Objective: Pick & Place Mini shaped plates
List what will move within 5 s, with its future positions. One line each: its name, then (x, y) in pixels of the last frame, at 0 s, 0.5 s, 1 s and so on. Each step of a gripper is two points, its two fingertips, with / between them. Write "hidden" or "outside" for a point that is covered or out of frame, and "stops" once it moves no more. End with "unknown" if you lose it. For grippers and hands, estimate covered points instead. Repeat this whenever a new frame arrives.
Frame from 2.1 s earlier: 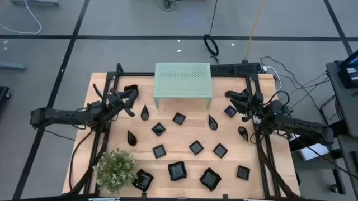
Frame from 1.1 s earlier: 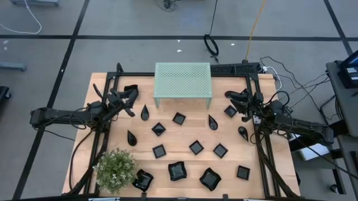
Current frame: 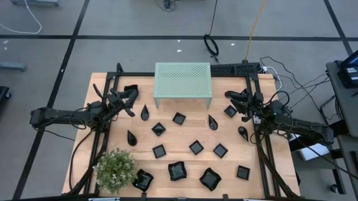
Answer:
small black square plate: (230, 111) (230, 111) (230, 111) (230, 111) (230, 111) (230, 111) (230, 111) (230, 111) (231, 111) (229, 107) (222, 86)
robot's right gripper: (228, 101)/(228, 98) (228, 101)/(228, 98) (234, 98)/(233, 95) (236, 93)/(235, 90) (225, 95)/(227, 92) (225, 110)/(228, 108) (225, 114)/(230, 110) (225, 115)/(230, 111) (227, 115)/(229, 112) (227, 112)/(227, 112) (227, 95)/(227, 95)

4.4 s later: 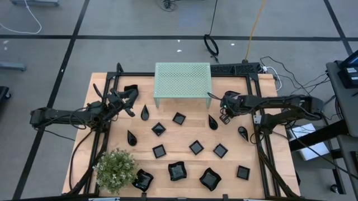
small black square plate: (231, 111) (223, 90) (215, 70) (201, 73) stops
robot's right gripper: (227, 112)/(228, 112) (228, 101)/(228, 101) (210, 73)/(210, 73) (198, 75)/(198, 75) (198, 76)/(198, 76) (197, 78)/(198, 75) (208, 94)/(210, 91) (212, 122)/(215, 120) (207, 127)/(210, 125) (207, 130)/(210, 128) (210, 129)/(210, 128)

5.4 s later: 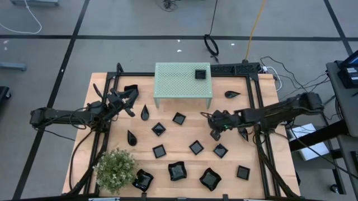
black teardrop plate: (211, 122) (209, 113) (194, 90) (188, 82) (184, 78) stops
robot's right gripper: (210, 127)/(210, 127) (210, 119)/(210, 119) (194, 95)/(194, 95) (183, 82)/(183, 82) (184, 84)/(184, 84) (184, 85)/(185, 83) (204, 77)/(207, 74) (225, 86)/(230, 85) (233, 96)/(237, 98) stops

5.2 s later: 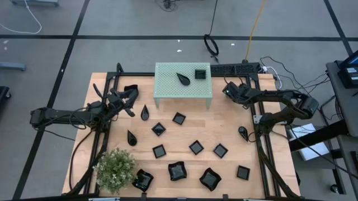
black teardrop plate: hidden (229, 73) (220, 56) (199, 63) (192, 70) (185, 78) stops
robot's right gripper: (233, 96)/(233, 96) (231, 71)/(231, 71) (223, 55)/(223, 55) (201, 60)/(201, 60) (188, 72)/(188, 72) (185, 76)/(185, 76) (186, 74)/(186, 74) (186, 74)/(186, 74) (187, 74)/(188, 72) (203, 106)/(204, 103) (217, 138)/(219, 134)

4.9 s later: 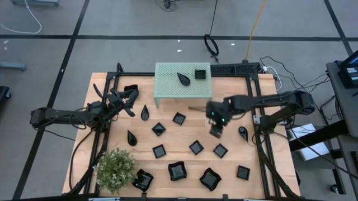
small black square plate: (220, 151) (220, 151) (221, 150) (214, 126) (207, 101) (200, 77) (198, 70) (200, 72) stops
robot's right gripper: (213, 133)/(215, 129) (223, 146)/(225, 143) (223, 148)/(224, 146) (221, 150)/(221, 150) (207, 116)/(207, 116) (203, 76)/(203, 76) (202, 70)/(202, 70) (205, 73)/(205, 73) stops

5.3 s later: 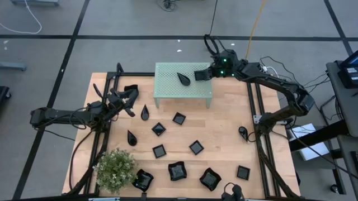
robot's right gripper: (203, 70)/(206, 69) (216, 103)/(218, 101) (234, 124)/(237, 120) (238, 133)/(241, 132) (235, 132)/(239, 130) (238, 130)/(242, 129) (239, 131)/(243, 131) (238, 125)/(241, 124) (240, 129)/(246, 127) (241, 134)/(246, 131) (239, 134)/(243, 131)

